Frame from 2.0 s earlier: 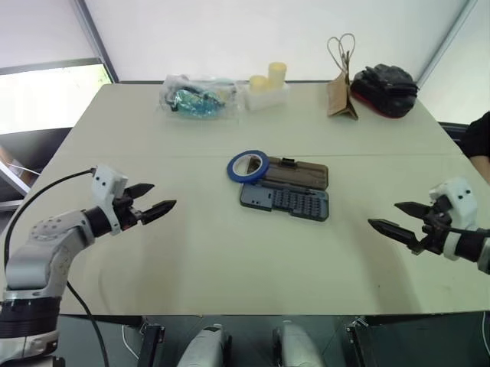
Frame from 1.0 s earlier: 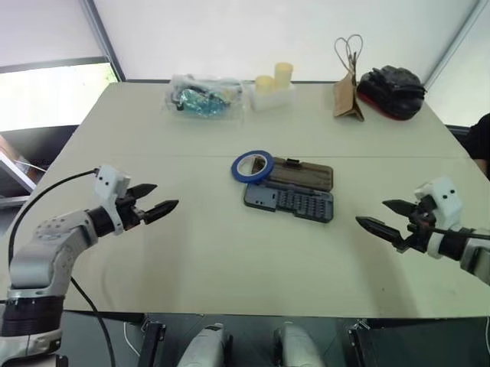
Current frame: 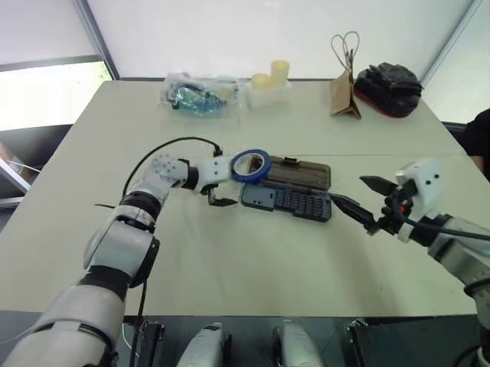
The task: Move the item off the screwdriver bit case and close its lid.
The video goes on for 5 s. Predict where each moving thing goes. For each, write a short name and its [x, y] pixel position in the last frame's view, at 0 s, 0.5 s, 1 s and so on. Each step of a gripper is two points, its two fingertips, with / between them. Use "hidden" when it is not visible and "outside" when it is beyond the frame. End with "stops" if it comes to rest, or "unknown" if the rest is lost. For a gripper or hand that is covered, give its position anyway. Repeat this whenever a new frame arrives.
blue tape roll: [250, 166] [252, 166] [242, 155] [177, 121] [126, 160] [123, 164] [119, 169] [116, 172] [106, 175] stops
screwdriver bit case with translucent lid: [287, 189] [289, 189] [291, 189] [286, 187] [286, 187] [286, 187] [286, 187] [286, 187] [282, 185] [286, 188] [289, 206]
left gripper: [237, 173]/[237, 202] [245, 168]/[244, 191] [240, 159]/[241, 168] [176, 128]/[180, 133] [133, 162]/[138, 169] [159, 153]/[167, 165] [184, 143]/[196, 162] [226, 128]/[237, 154] [231, 151]/[238, 176] [217, 156]/[232, 180] [213, 160]/[229, 183]
right gripper: [359, 177]/[328, 194] [365, 182]/[334, 197] [364, 180]/[331, 195] [352, 177]/[321, 192] [333, 177]/[307, 195] [335, 181]/[310, 198] [338, 185]/[313, 202] [344, 178]/[319, 195] [311, 164]/[304, 171] [316, 167]/[314, 171] [311, 178]/[309, 182]

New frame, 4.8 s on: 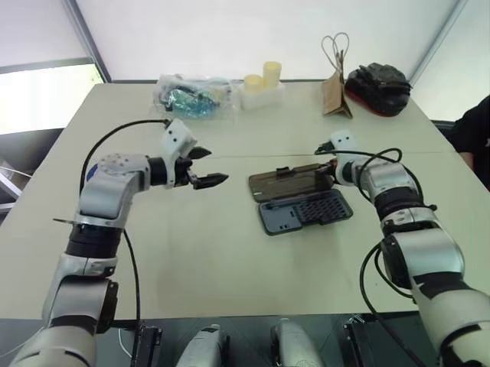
blue tape roll: [106, 175] [103, 177] [103, 177] [103, 177] [103, 177] [103, 177] [103, 177] [103, 177] [103, 177] [113, 174] [117, 173]
screwdriver bit case with translucent lid: [299, 199] [276, 218] [281, 215] [285, 213] [284, 213] [272, 221] [258, 231] [255, 234] [255, 234] [261, 234] [263, 234]
left gripper: [212, 152]/[229, 176] [214, 171]/[229, 195] [211, 171]/[227, 194] [209, 171]/[226, 193] [208, 173]/[225, 195] [199, 183]/[215, 207] [189, 197]/[203, 222] [189, 198]/[202, 222] [197, 206]/[207, 227] [220, 236]/[224, 245] [230, 245]/[232, 249]
right gripper: [316, 166]/[315, 171] [303, 196]/[302, 198] [310, 190]/[309, 193] [315, 188]/[315, 191] [310, 182]/[310, 185] [300, 187]/[299, 189] [288, 194]/[287, 197] [302, 168]/[301, 171] [313, 151]/[312, 154] [302, 183]/[301, 186] [290, 197]/[289, 199]

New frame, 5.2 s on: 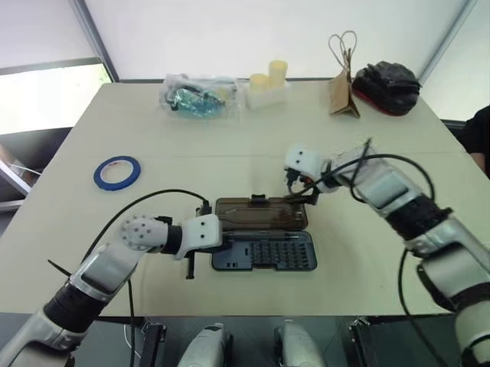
screwdriver bit case with translucent lid: [263, 234] [263, 236] [260, 236] [270, 222] [273, 219] [271, 214] [270, 214] [271, 217] [272, 225] [273, 233] [274, 232]
left gripper: [231, 243]/[233, 247] [232, 246]/[234, 250] [229, 247]/[230, 251] [229, 245]/[230, 248] [219, 212]/[221, 215] [214, 169]/[215, 172] [226, 177]/[227, 180] [236, 180]/[237, 183] [244, 164]/[245, 166] [253, 148]/[253, 150] [269, 188]/[271, 191]
right gripper: [286, 197]/[284, 200] [277, 203]/[276, 206] [274, 206]/[273, 209] [285, 200]/[284, 203] [291, 199]/[290, 202] [290, 197]/[288, 200] [285, 196]/[283, 199] [280, 197]/[279, 200] [288, 205]/[286, 208] [296, 213]/[294, 216] [263, 264]/[263, 267]

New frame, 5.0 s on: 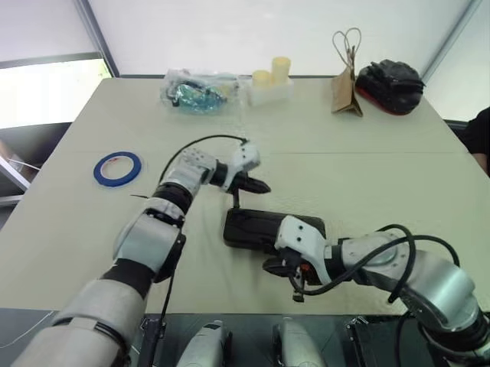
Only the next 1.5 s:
left gripper: [269, 188]/[271, 191] [266, 209]/[268, 213] [267, 212]/[270, 215] [264, 216]/[267, 219]
right gripper: [263, 264]/[263, 267] [266, 251]/[265, 255] [259, 252]/[258, 256] [259, 255]/[258, 258]

